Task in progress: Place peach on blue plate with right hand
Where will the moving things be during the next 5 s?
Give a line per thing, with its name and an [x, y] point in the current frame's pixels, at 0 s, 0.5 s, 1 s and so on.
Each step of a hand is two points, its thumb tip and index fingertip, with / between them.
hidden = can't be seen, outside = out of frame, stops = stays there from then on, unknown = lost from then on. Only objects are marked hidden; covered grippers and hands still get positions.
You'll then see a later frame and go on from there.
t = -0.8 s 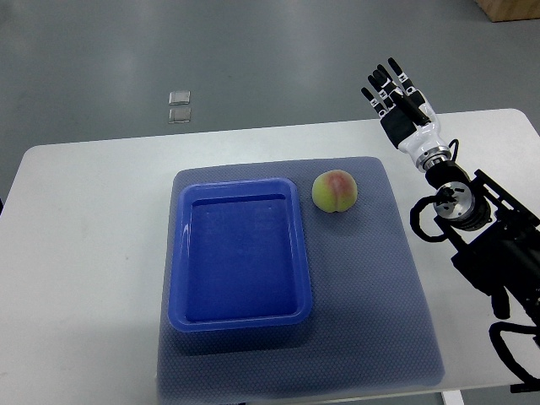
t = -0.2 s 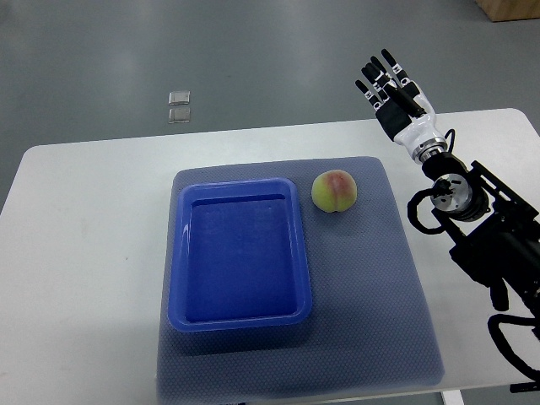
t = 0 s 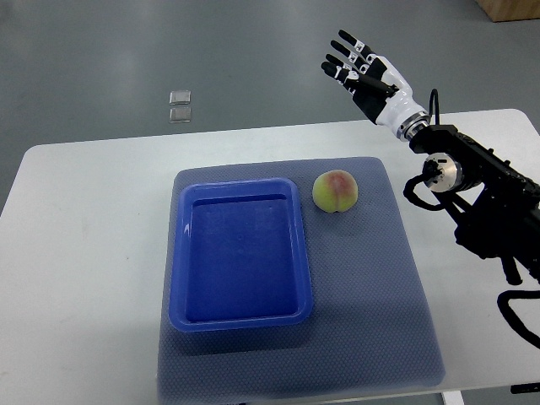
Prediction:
yellow-red peach: [335, 191] [335, 191] [335, 191] [335, 191] [342, 182] [357, 117] [296, 104] [252, 175] [241, 228] [239, 248] [239, 248]
black and white robot hand: [352, 82]/[341, 33] [328, 165]/[292, 123] [337, 197]/[301, 160] [337, 214]/[304, 179] [338, 200]/[317, 178] [355, 142]/[325, 115] [295, 132]/[261, 103] [249, 198]/[222, 172] [235, 247]/[213, 223] [247, 267]/[210, 231] [199, 218]/[156, 165]

